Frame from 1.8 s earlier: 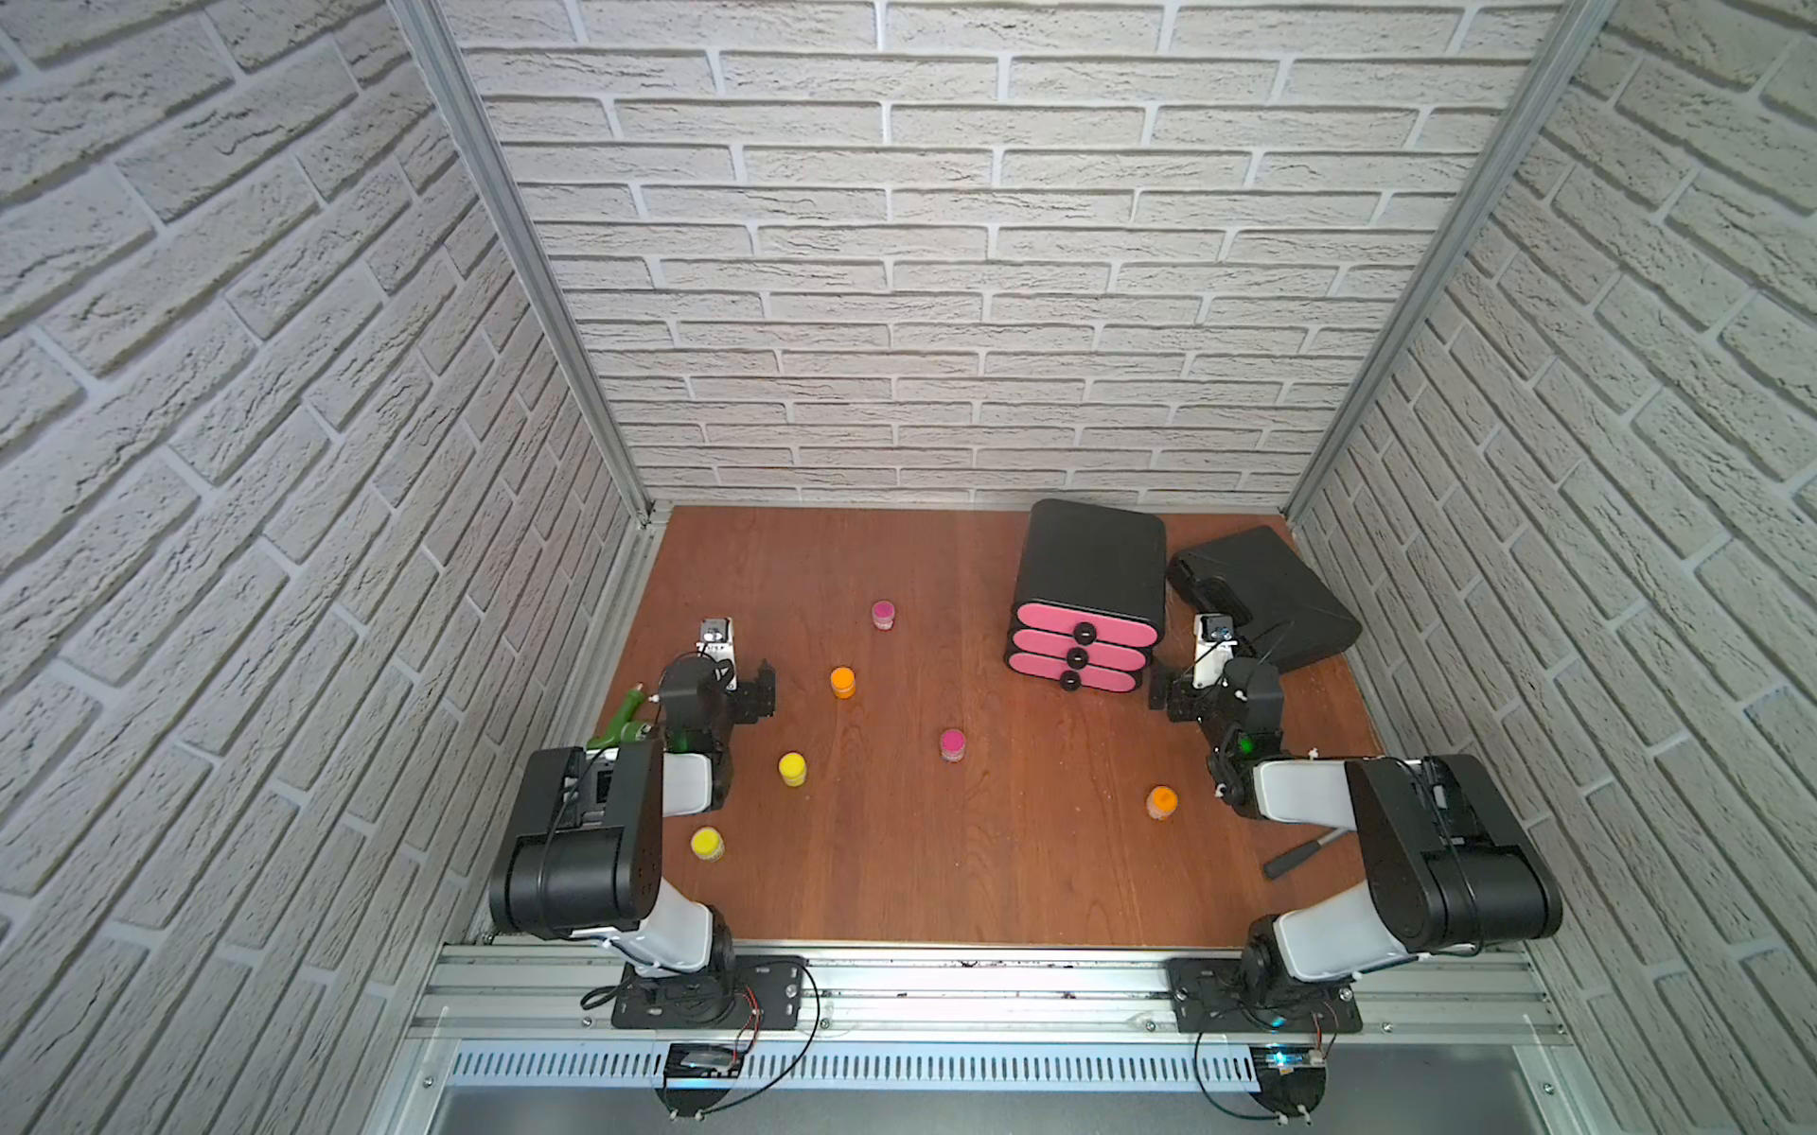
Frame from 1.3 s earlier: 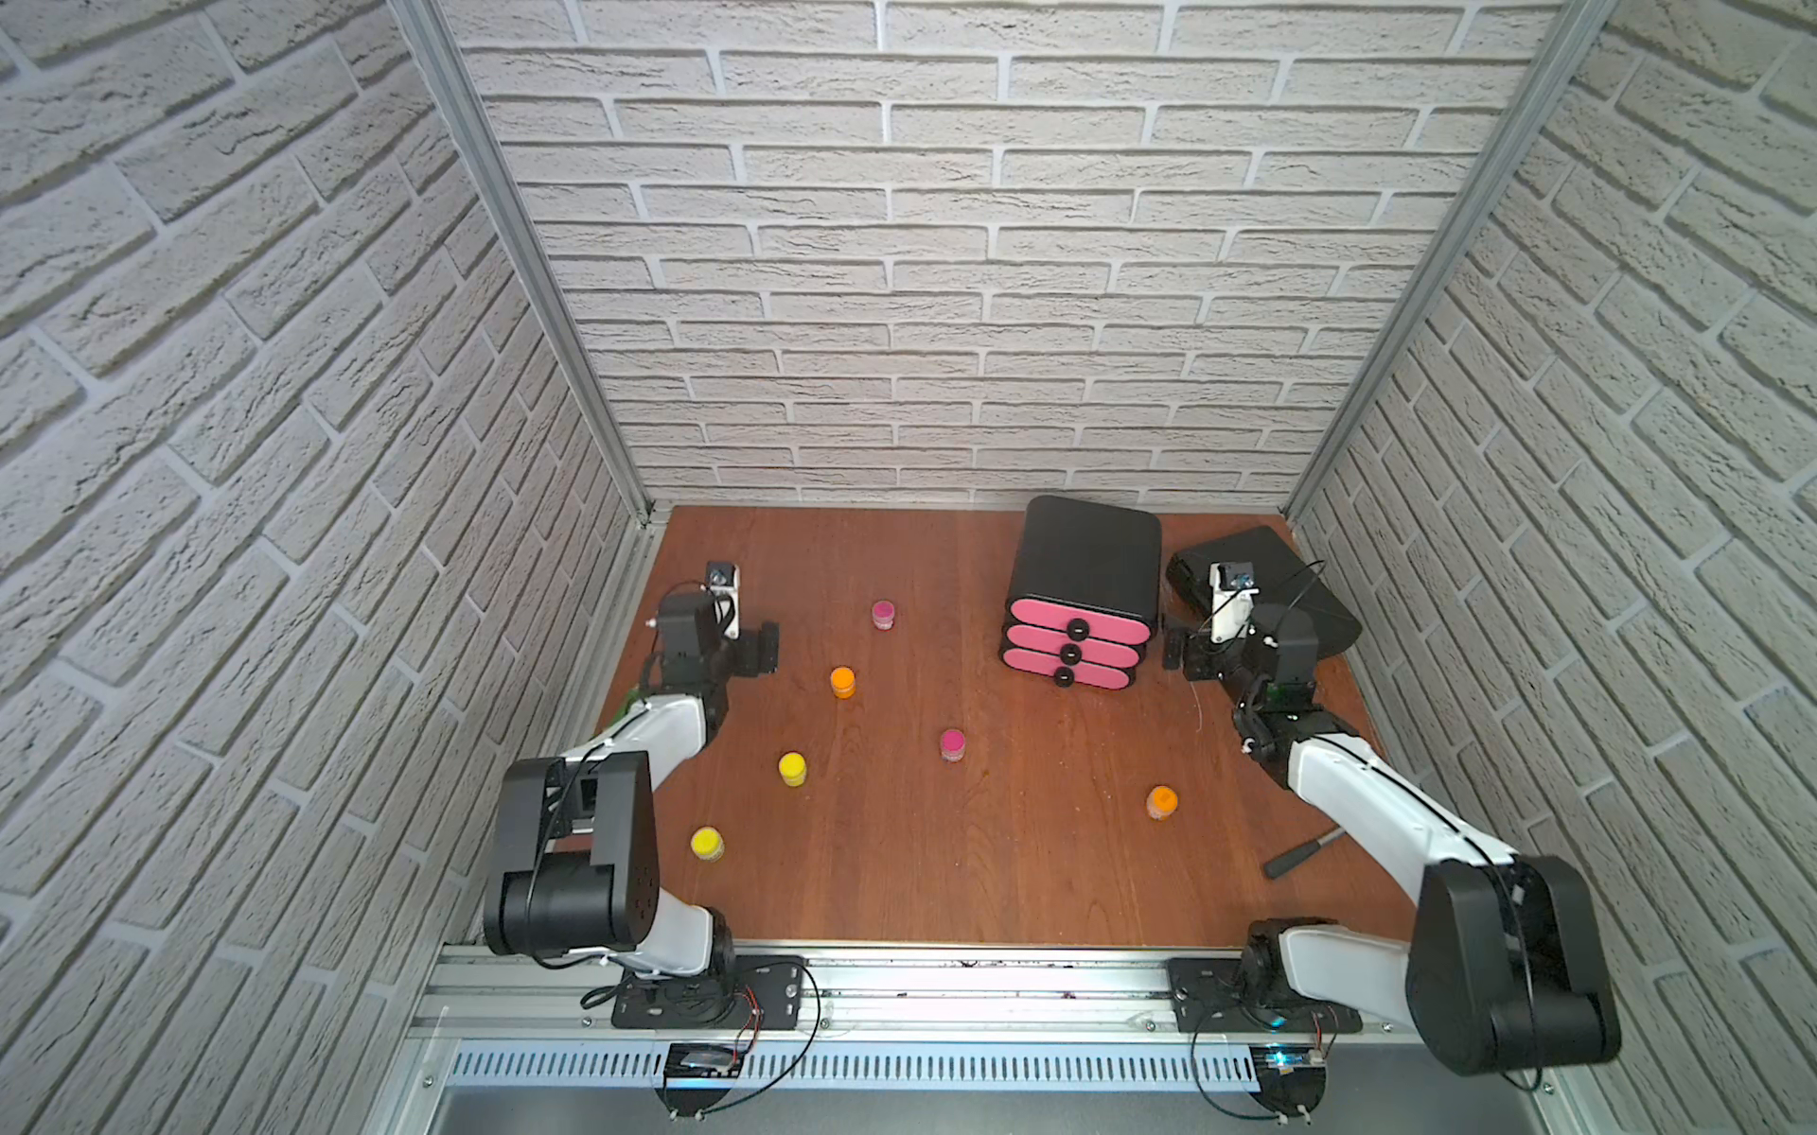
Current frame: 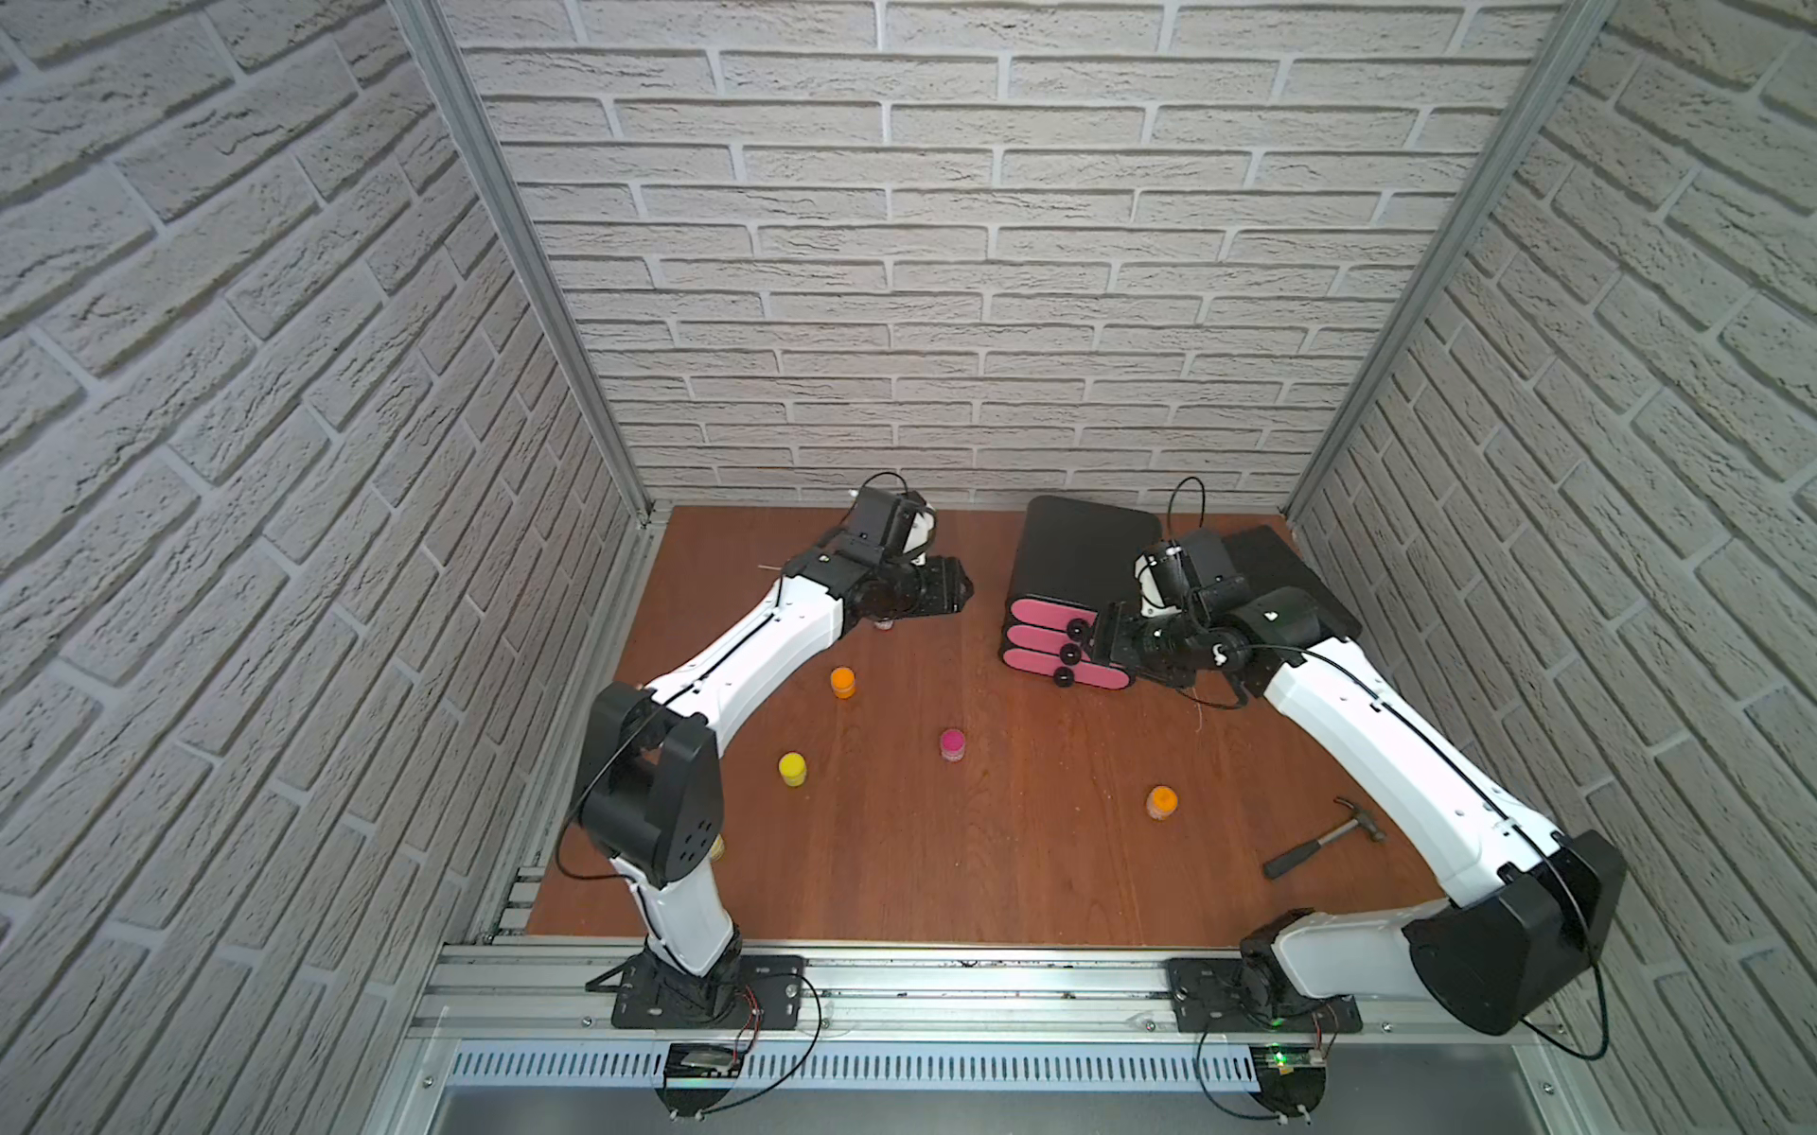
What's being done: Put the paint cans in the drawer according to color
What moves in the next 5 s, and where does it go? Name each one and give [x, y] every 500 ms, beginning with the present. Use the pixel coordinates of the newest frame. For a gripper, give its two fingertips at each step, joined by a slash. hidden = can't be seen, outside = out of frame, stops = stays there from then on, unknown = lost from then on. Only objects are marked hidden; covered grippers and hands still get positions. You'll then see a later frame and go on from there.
robot's left gripper: [934, 593]/[970, 590] [1030, 541]/[1043, 541] [1058, 547]/[1067, 547] [1062, 554]/[1070, 553] [1062, 553]/[1070, 553] [1060, 557]/[1068, 556] [1054, 554]/[1072, 554] [971, 561]/[1021, 552] [816, 613]/[879, 597] [794, 621]/[861, 609] [794, 623]/[861, 614]
robot's right gripper: [1087, 639]/[1132, 654] [1059, 630]/[1098, 644] [1057, 622]/[1090, 635] [1064, 628]/[1084, 635] [1060, 646]/[1080, 653] [1054, 682]/[1074, 690] [1053, 699]/[1104, 718] [1125, 765]/[1203, 788] [1153, 777]/[1203, 794] [1142, 782]/[1184, 797] [1149, 795]/[1179, 806]

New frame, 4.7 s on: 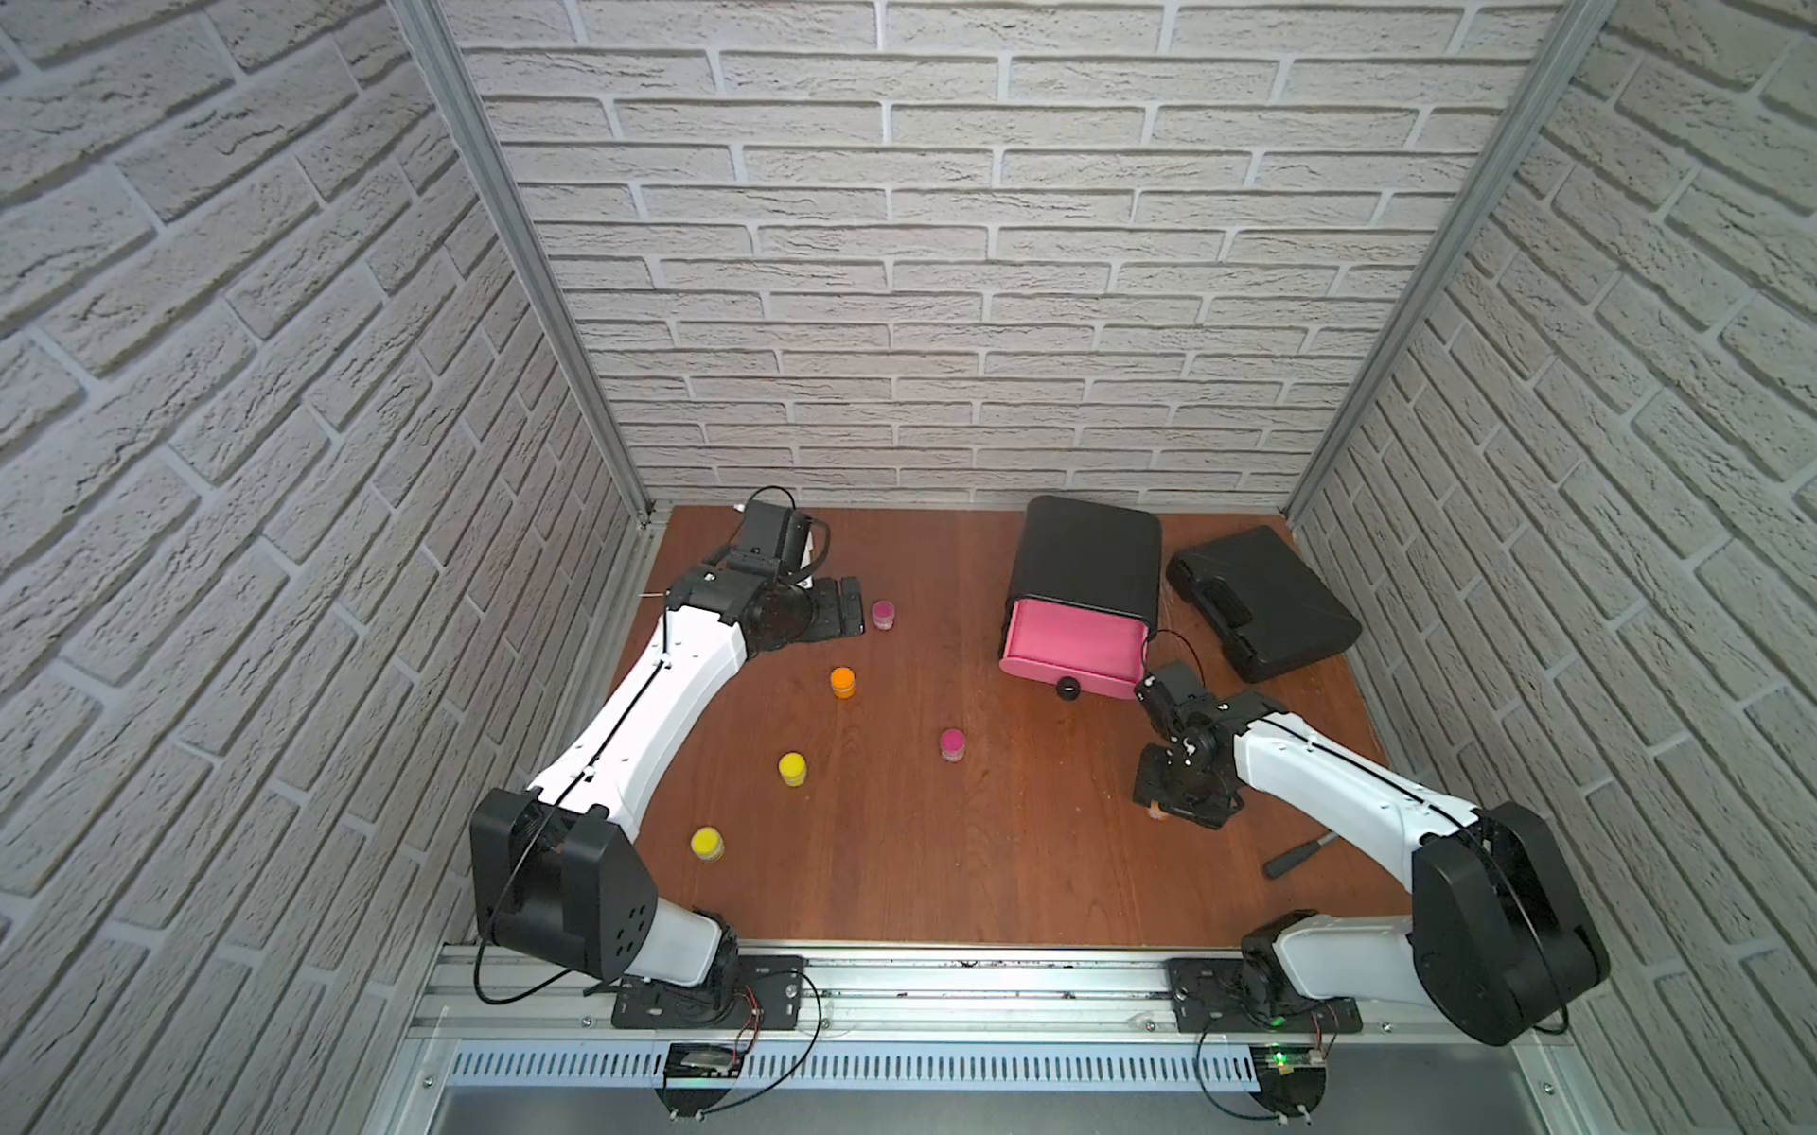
orange paint can: [1161, 803] [1161, 803] hidden hidden hidden [1093, 647] stops
robot's left gripper: [793, 621]/[860, 611] [793, 623]/[860, 614] [797, 627]/[863, 619] [800, 630]/[867, 625] [796, 629]/[864, 625] [789, 632]/[858, 629] [798, 653]/[848, 653] [819, 669]/[856, 670] [831, 669]/[866, 671] [839, 679]/[859, 680] [855, 616]/[877, 617]
robot's right gripper: [1145, 793]/[1186, 808] [1152, 795]/[1177, 803] [1165, 700]/[1192, 708] [1118, 636]/[1145, 640] [1088, 632]/[1113, 636] [1080, 630]/[1118, 639] [1089, 613]/[1152, 629] [1120, 659]/[1196, 683] [1114, 641]/[1189, 666] [1113, 640]/[1188, 663] [1129, 673]/[1206, 695]

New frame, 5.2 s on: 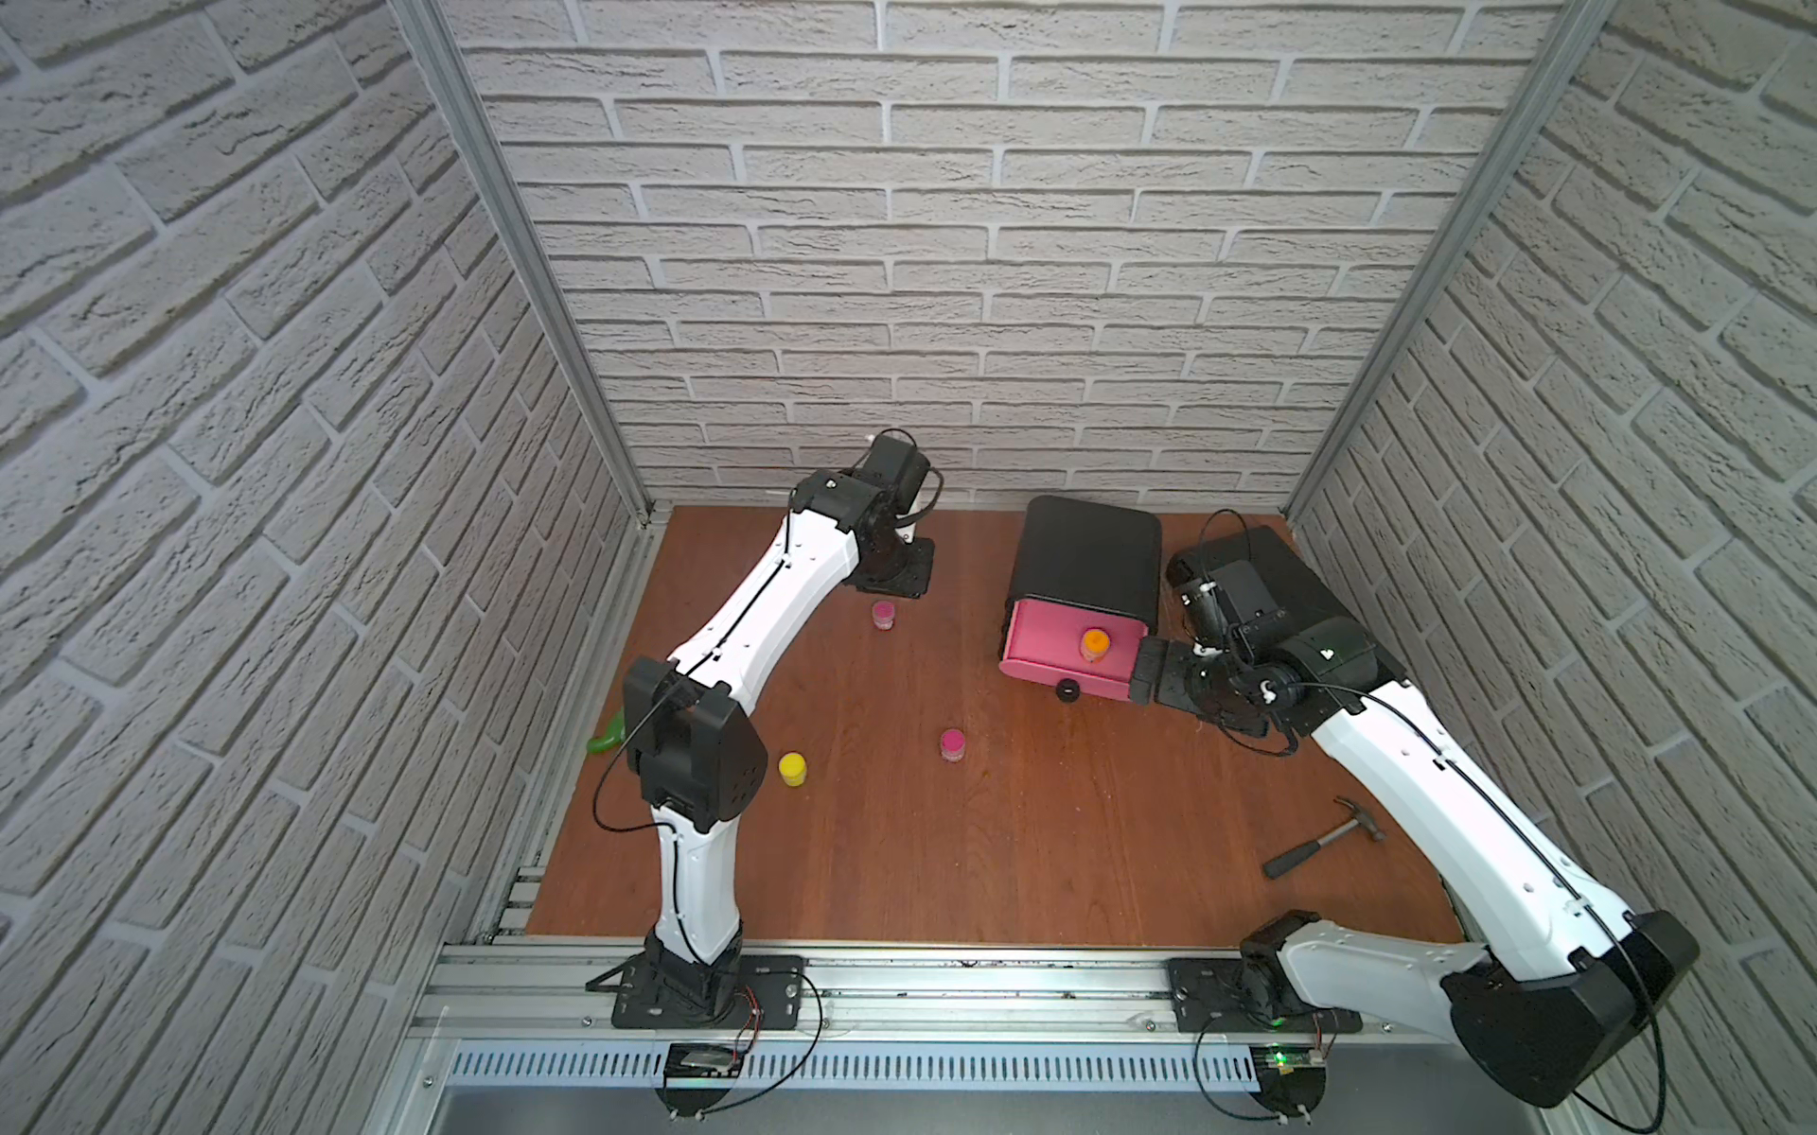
robot's left gripper: [897, 584]/[919, 586] [980, 585]/[1003, 592] [1018, 604]/[1040, 612] [1031, 617]/[1057, 626] [1036, 595]/[1062, 604] [1034, 682]/[1047, 693] [1042, 688]/[1045, 693] [1031, 677]/[1033, 679] [1050, 629]/[1052, 631] [1050, 625]/[1054, 628] [1049, 631]/[1066, 645]
robot's right gripper: [1134, 675]/[1211, 698] [1159, 691]/[1238, 718] [1171, 702]/[1251, 731] [1154, 702]/[1233, 727] [1136, 662]/[1208, 688] [1097, 532]/[1154, 556] [1069, 477]/[1118, 496] stops

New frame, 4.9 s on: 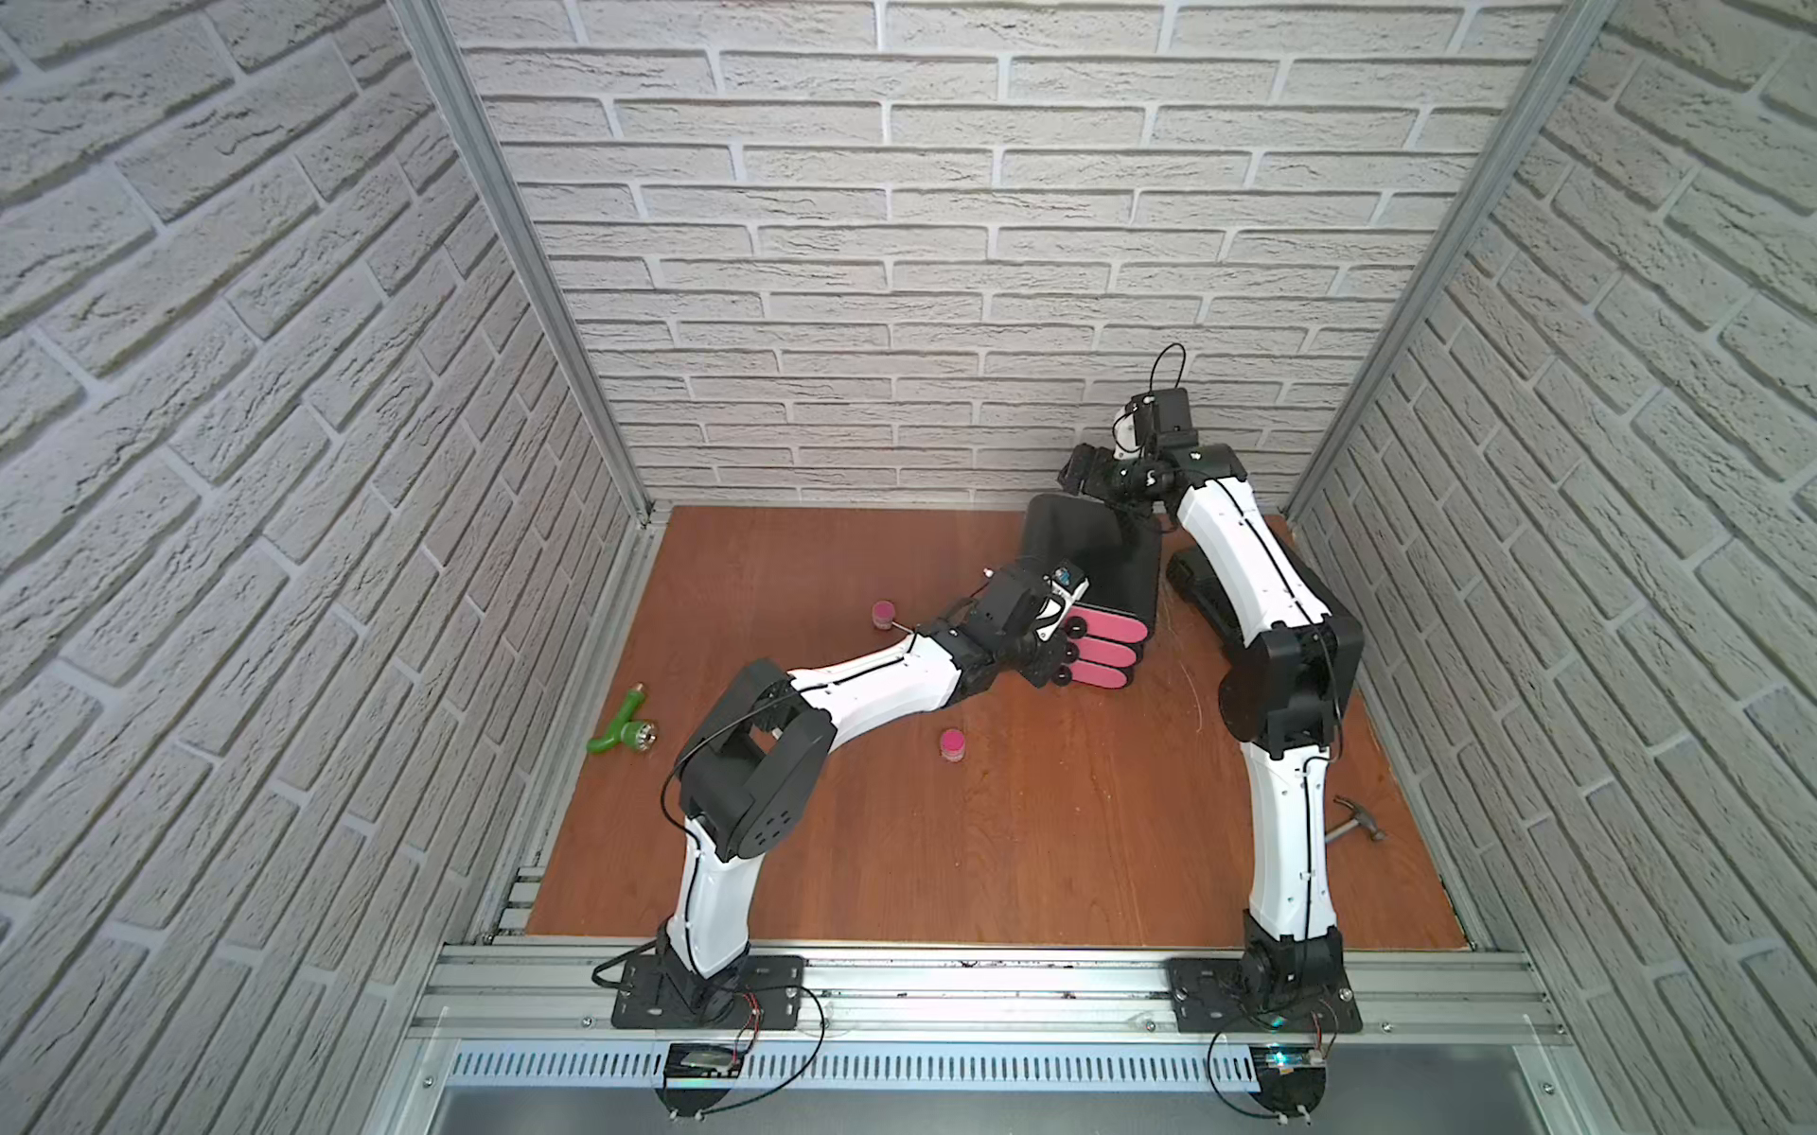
robot's left gripper: [1053, 628]/[1062, 636] [1039, 635]/[1072, 659] [1044, 640]/[1081, 666] [1037, 630]/[1072, 652] [1047, 634]/[1065, 645] [1043, 650]/[1060, 662] [1030, 683]/[1048, 696] [1015, 665]/[1060, 695] [934, 609]/[1005, 639] [738, 688]/[800, 661] [760, 759]/[795, 744]
robot's right gripper: [1061, 474]/[1108, 493] [1061, 474]/[1108, 493] [1061, 474]/[1108, 492] [1063, 475]/[1110, 492] [1064, 474]/[1111, 492] [1065, 475]/[1112, 493] [1066, 480]/[1113, 498] [1066, 481]/[1116, 499] [1097, 494]/[1158, 518] [1106, 643]/[1175, 657] [1091, 704]/[1161, 710]

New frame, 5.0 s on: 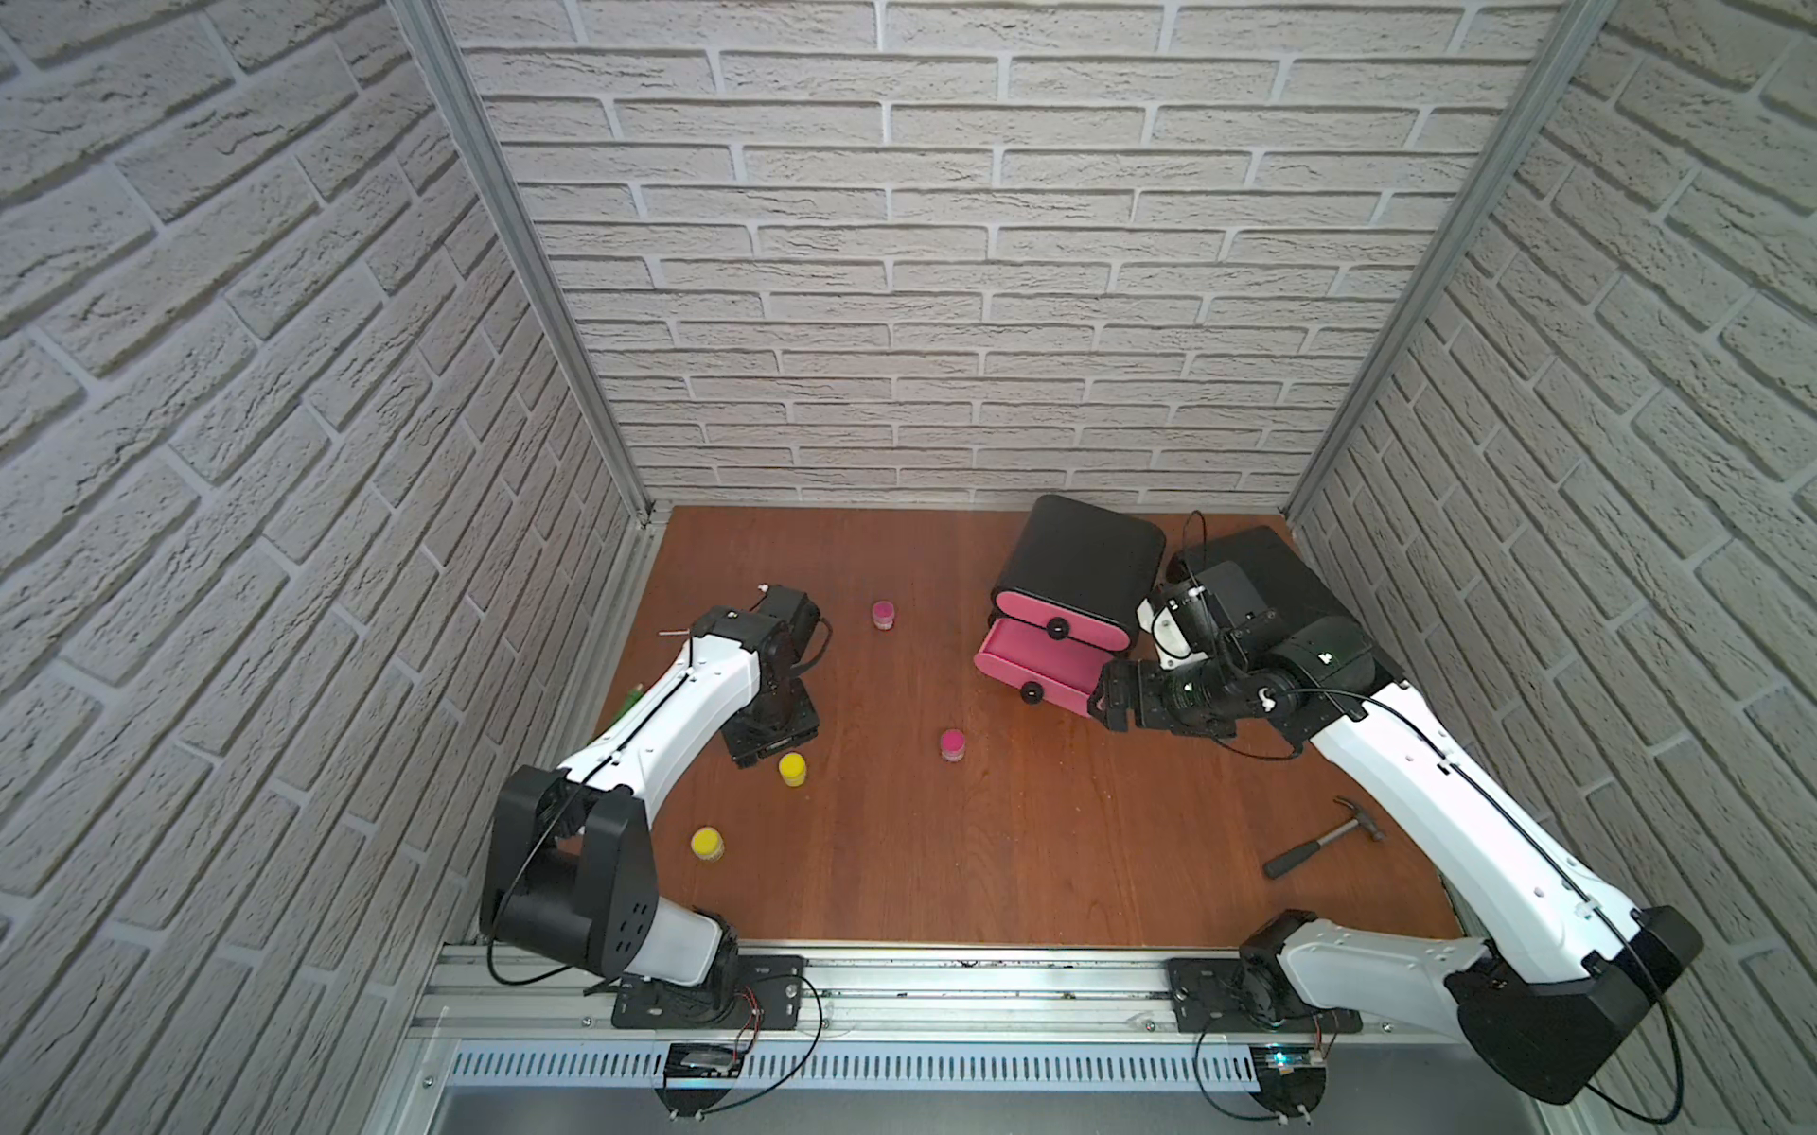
yellow paint can: [792, 769] [792, 769] [792, 769] [798, 750] [848, 659] [964, 611] [994, 630] [1004, 645] stops
robot's left gripper: [760, 759]/[796, 744] [773, 767]/[811, 751] [781, 772]/[811, 759] [781, 767]/[804, 758] [828, 645]/[853, 639] [966, 604]/[990, 606] [993, 622]/[1017, 626] [998, 634]/[1027, 640] [984, 624]/[1020, 631] [804, 676]/[863, 663] [692, 788]/[743, 745]
robot's right gripper: [1091, 704]/[1161, 710] [1088, 706]/[1160, 711] [1094, 706]/[1166, 710] [1102, 705]/[1175, 709] [1123, 731]/[1200, 735] [1157, 740]/[1238, 749] [1175, 748]/[1257, 759] [1186, 753]/[1268, 768] [1184, 755]/[1266, 770] [1149, 758]/[1224, 770] [1099, 783]/[1172, 778]

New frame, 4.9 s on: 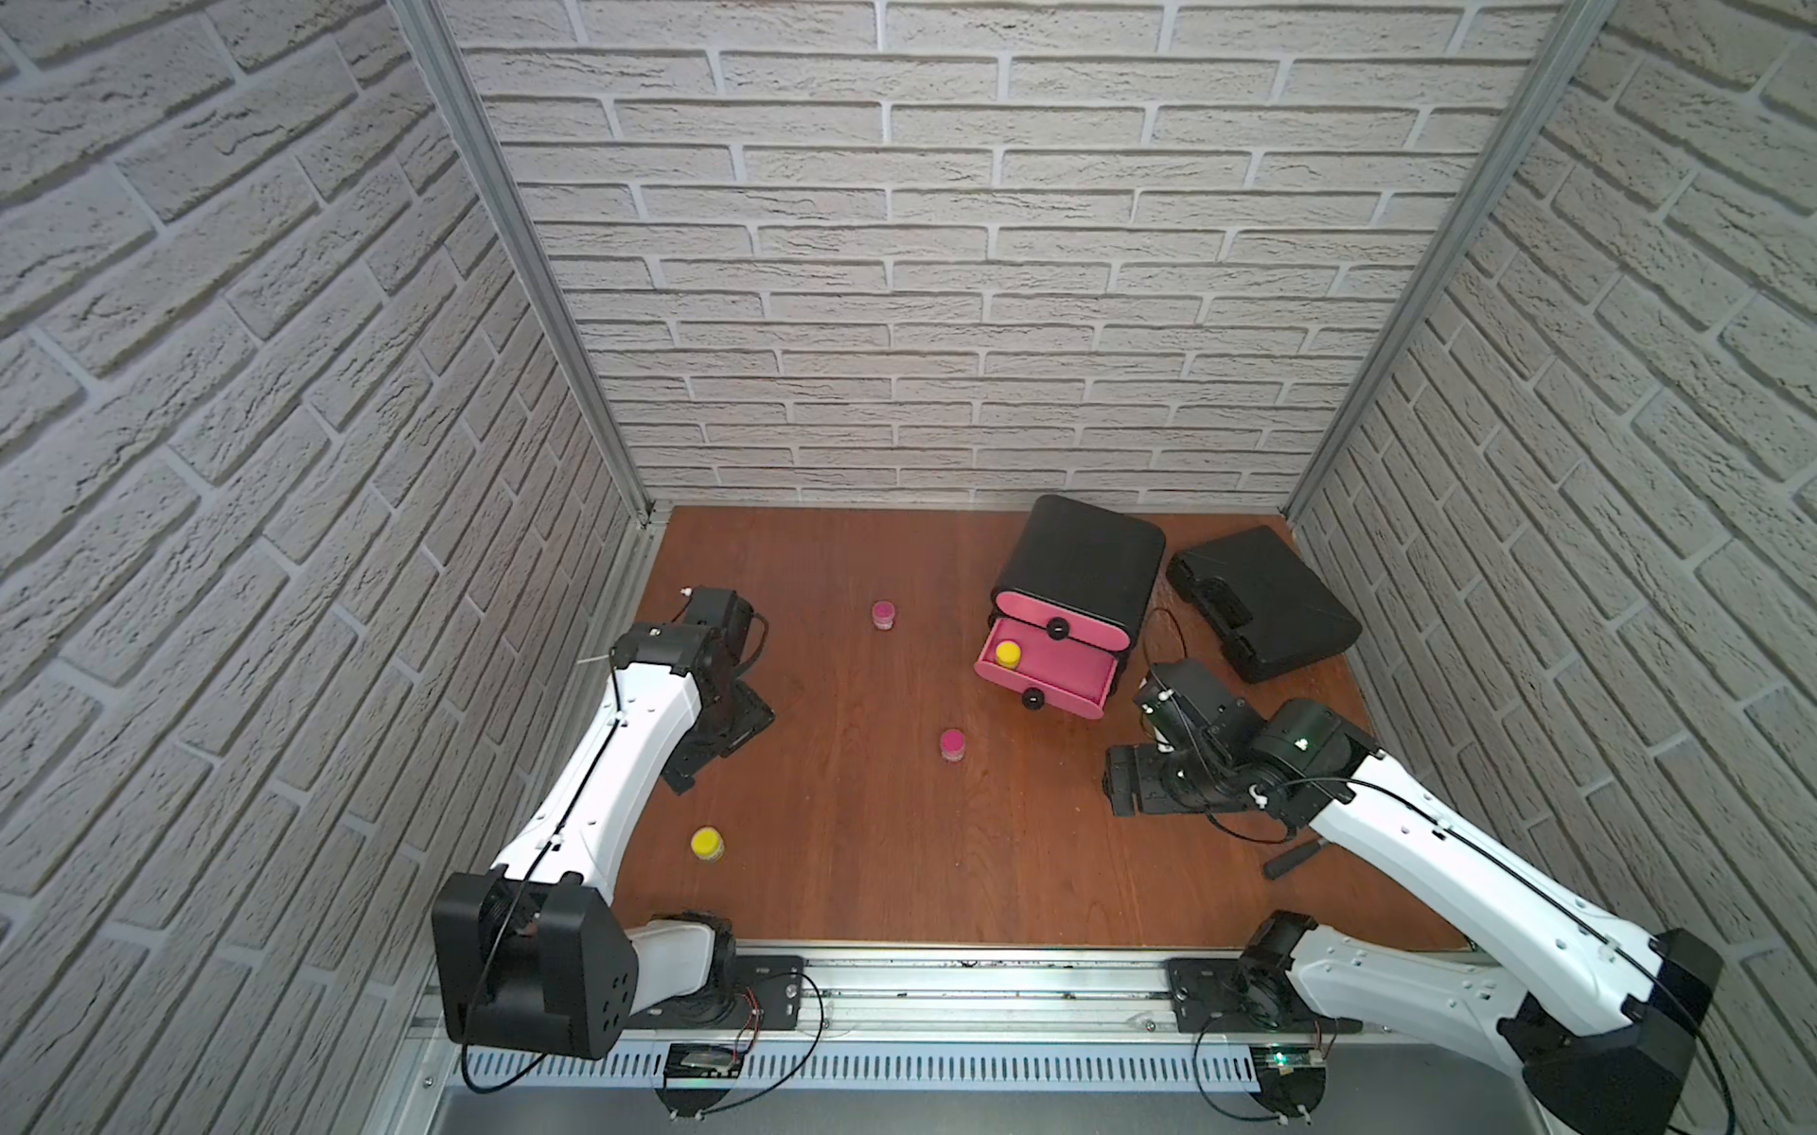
yellow paint can: [707, 843] [707, 843] [707, 843] [707, 843] [713, 840] [710, 772] [840, 638] hidden hidden hidden [1039, 667]
robot's left gripper: [695, 774]/[751, 732] [703, 855]/[730, 816] [694, 858]/[722, 818] [699, 862]/[726, 826] [706, 850]/[722, 828] [700, 780]/[719, 761] [829, 637]/[853, 633] [975, 610]/[998, 617] [1024, 637]/[1046, 647] [1036, 649]/[1057, 659] [1036, 650]/[1063, 663]
robot's right gripper: [1107, 782]/[1182, 780] [1061, 777]/[1132, 770] [1058, 777]/[1130, 770] [1060, 775]/[1132, 768] [1061, 772]/[1134, 767] [1072, 767]/[1147, 763] [1135, 736]/[1214, 746] [1165, 735]/[1244, 756] [1171, 743]/[1250, 766] stops

